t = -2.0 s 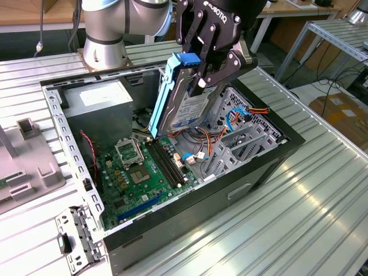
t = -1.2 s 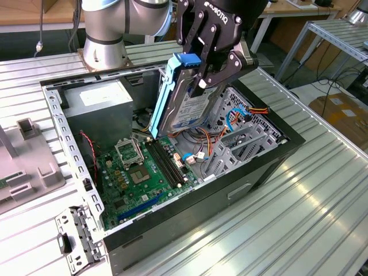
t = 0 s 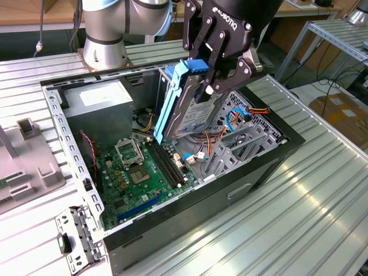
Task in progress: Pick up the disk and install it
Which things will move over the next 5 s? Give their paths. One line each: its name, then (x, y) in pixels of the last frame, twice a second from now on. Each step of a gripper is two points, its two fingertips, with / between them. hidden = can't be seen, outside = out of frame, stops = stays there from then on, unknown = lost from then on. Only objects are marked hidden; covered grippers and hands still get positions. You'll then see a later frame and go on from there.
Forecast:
hard disk in blue caddy: (196, 99) (199, 101) (202, 102) (206, 102) (209, 103) (212, 105) (217, 107) (223, 107) (227, 107) (230, 107) (234, 106)
gripper: (190, 85)/(200, 98) (193, 85)/(202, 99) (197, 86)/(206, 100) (199, 87)/(209, 101) (203, 88)/(213, 102) (207, 90)/(217, 104) (212, 92)/(222, 106) (217, 92)/(226, 106) (220, 92)/(230, 106) (225, 91)/(235, 105) (228, 91)/(238, 104)

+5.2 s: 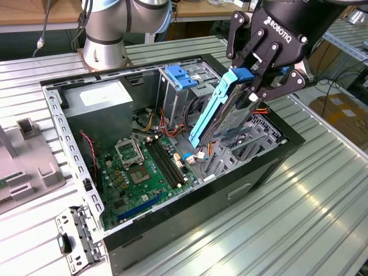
hard disk in blue caddy: (236, 106) (239, 105) (241, 105) (244, 104) (247, 104) (251, 103) (260, 102) (271, 100) (273, 99) (276, 98) (278, 97)
gripper: (230, 90)/(240, 104) (233, 90)/(243, 103) (236, 90)/(246, 103) (239, 89)/(249, 102) (242, 89)/(252, 102) (246, 88)/(256, 101) (249, 88)/(259, 101) (266, 86)/(277, 98) (272, 86)/(282, 98) (274, 85)/(284, 97) (277, 84)/(287, 96)

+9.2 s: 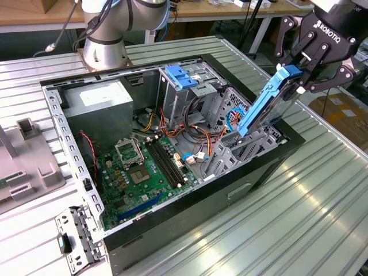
hard disk in blue caddy: (278, 98) (278, 98) (277, 98) (277, 99) (275, 100) (273, 101) (270, 102) (267, 104) (265, 105) (263, 106) (262, 108)
gripper: (277, 85)/(287, 96) (276, 86)/(287, 97) (276, 86)/(286, 97) (276, 86)/(286, 97) (275, 87)/(285, 98) (272, 88)/(282, 99) (269, 90)/(279, 101) (267, 91)/(277, 103) (265, 93)/(274, 104) (263, 95)/(272, 106) (261, 97)/(270, 108)

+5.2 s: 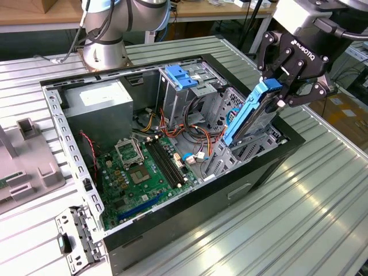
hard disk in blue caddy: (261, 109) (259, 109) (258, 110) (257, 111) (257, 113) (256, 114) (255, 114) (247, 128) (232, 151) stops
gripper: (261, 98)/(270, 109) (259, 97)/(268, 108) (258, 98)/(267, 109) (257, 100)/(267, 111) (256, 102)/(266, 113) (255, 104)/(265, 115) (255, 104)/(264, 115) (255, 104)/(264, 116) (253, 101)/(267, 118) (255, 105)/(264, 115) (259, 110)/(260, 110)

